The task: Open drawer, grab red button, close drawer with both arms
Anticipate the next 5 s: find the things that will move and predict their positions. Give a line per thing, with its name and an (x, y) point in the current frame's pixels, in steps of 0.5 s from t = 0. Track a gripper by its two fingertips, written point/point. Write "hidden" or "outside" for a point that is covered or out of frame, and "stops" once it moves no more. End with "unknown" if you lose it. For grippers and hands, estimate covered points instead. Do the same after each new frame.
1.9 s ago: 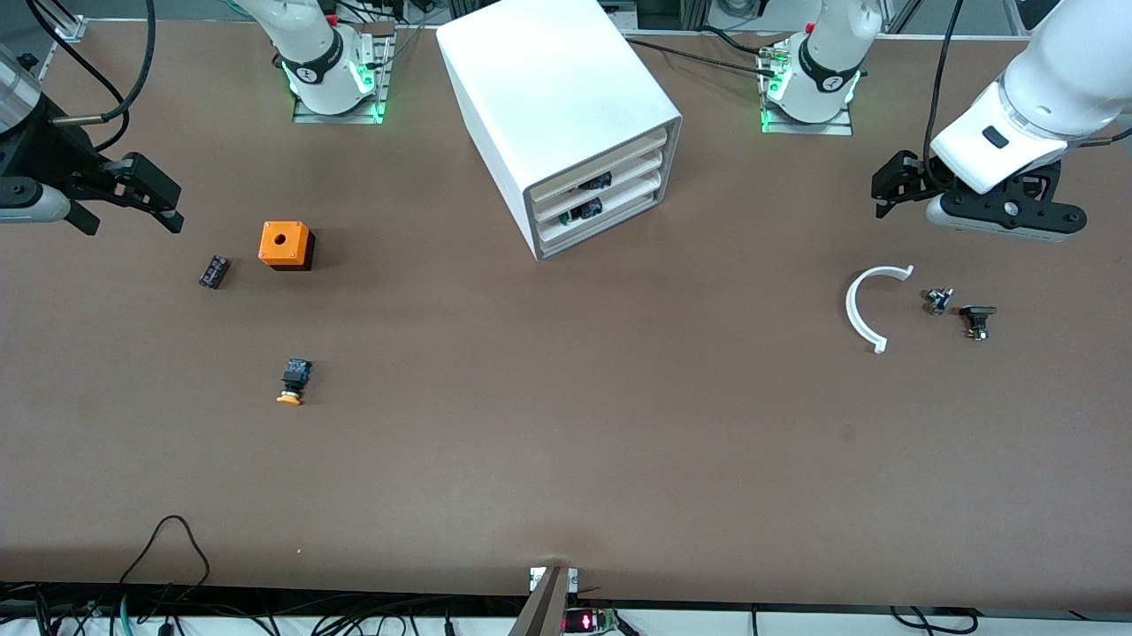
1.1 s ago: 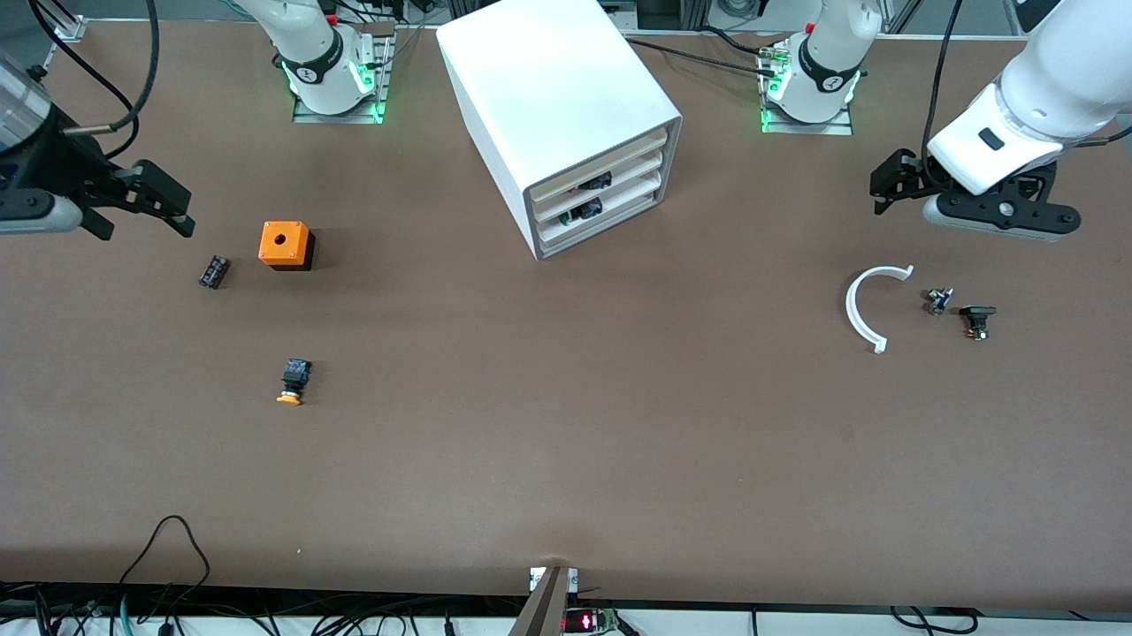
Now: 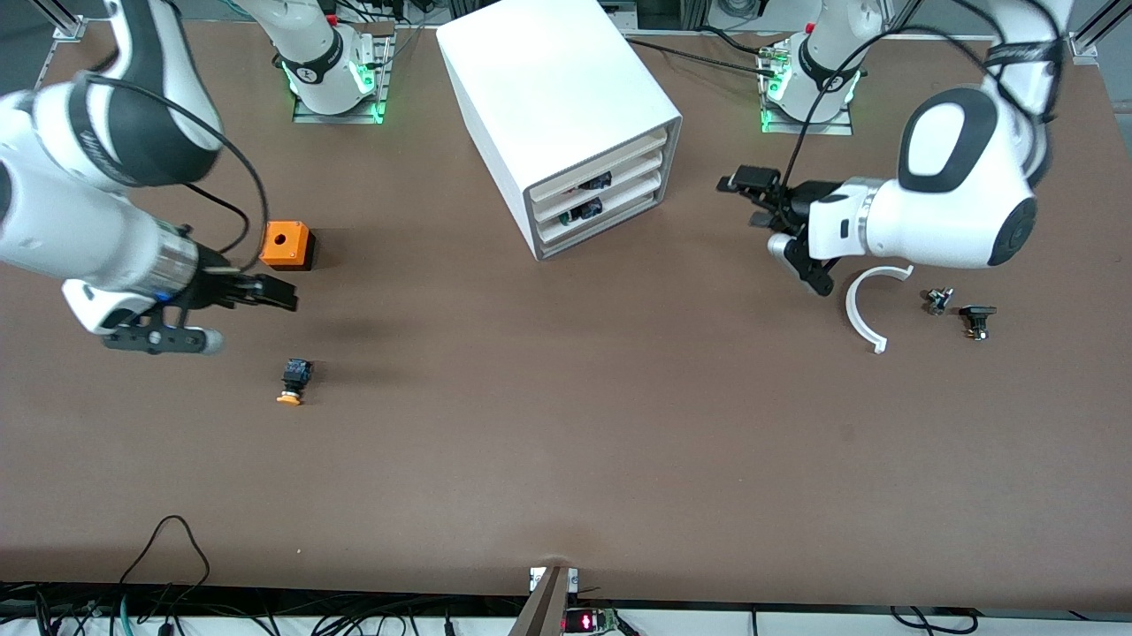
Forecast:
red push button: (592, 182) (592, 182) (592, 182) (592, 182) (592, 182) (604, 207) (620, 243) (631, 263) (632, 264) (632, 269) (633, 273)
white drawer: (584, 141) (584, 141) (584, 141) (584, 141) (584, 141) (595, 166) (611, 202) (623, 223) stops
robot's left gripper: (720, 185)/(750, 217) (669, 191)/(682, 222) (642, 190)/(646, 212) (638, 175)/(640, 193) (628, 172)/(629, 177) (639, 194)/(640, 199) (666, 252)/(667, 256) (677, 261)/(680, 276) (729, 249)/(748, 269) (808, 245)/(850, 263) (856, 252)/(919, 271)
robot's right gripper: (234, 302)/(291, 305) (301, 308)/(355, 317) (356, 305)/(407, 324) (391, 306)/(440, 331) (414, 311)/(460, 342) (440, 307)/(484, 343) (509, 280)/(546, 323) (567, 257)/(598, 301) (612, 248)/(638, 291) (630, 247)/(652, 288) (636, 262)/(647, 282)

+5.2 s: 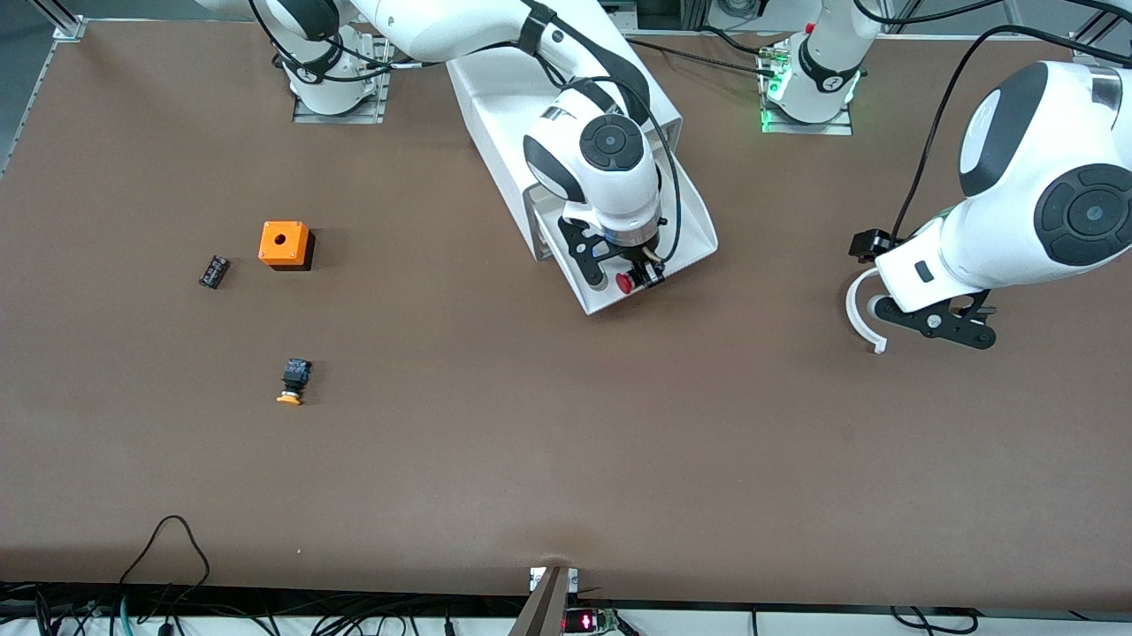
red push button: (633, 276) (601, 297) (568, 318) (453, 365) (365, 387) (340, 400) (350, 394) stops
white drawer: (624, 226) (624, 226) (624, 226) (624, 226) (623, 223) (613, 204) (595, 168) (585, 145) stops
robot's left gripper: (865, 256)/(930, 274) (845, 277)/(910, 284) (769, 313)/(825, 302) (682, 320)/(727, 303) (645, 303)/(688, 282) (625, 276)/(669, 257) (605, 246)/(648, 228) (593, 224)/(636, 207) (591, 210)/(634, 192) (600, 215)/(646, 199) (654, 239)/(708, 232)
robot's right gripper: (637, 264)/(646, 281) (638, 252)/(648, 270) (577, 293)/(593, 309) (435, 352)/(457, 360) (347, 376)/(369, 377) (330, 395)/(349, 394) (336, 387)/(355, 389) (319, 391)/(354, 396) (221, 397)/(271, 405) (147, 320)/(207, 327) (76, 213)/(146, 220)

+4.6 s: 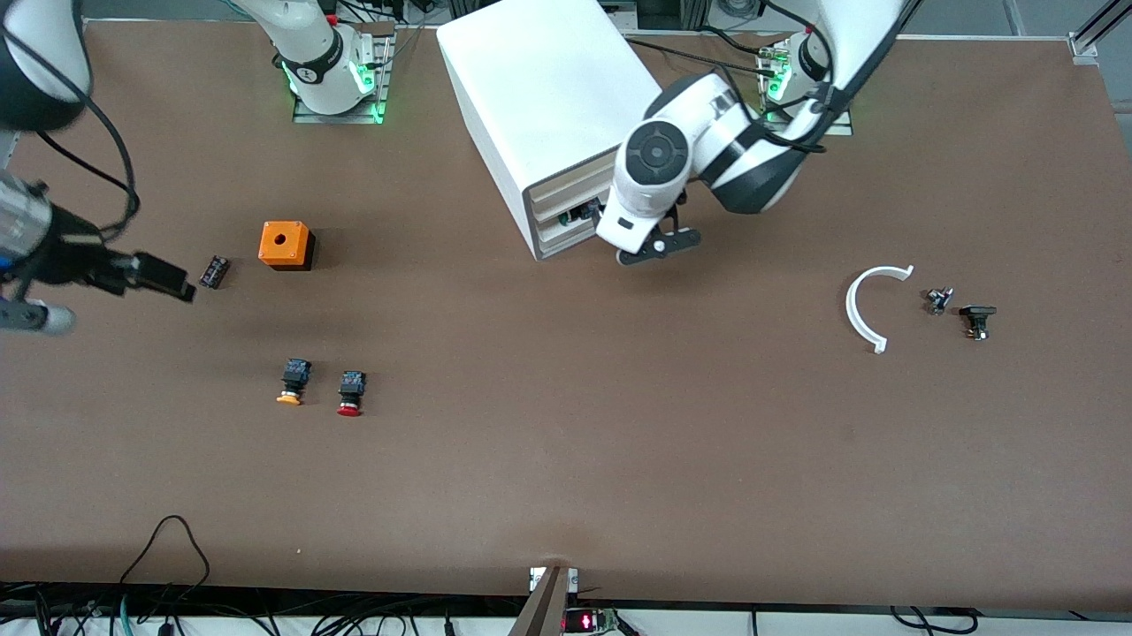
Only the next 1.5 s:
robot's left gripper: (612, 222)/(660, 208) (674, 246)/(730, 241) (787, 260)/(852, 269) (882, 257)/(953, 264)
robot's right gripper: (126, 289)/(188, 295) (72, 194)/(142, 201) (89, 185)/(157, 191) (86, 185)/(156, 190)

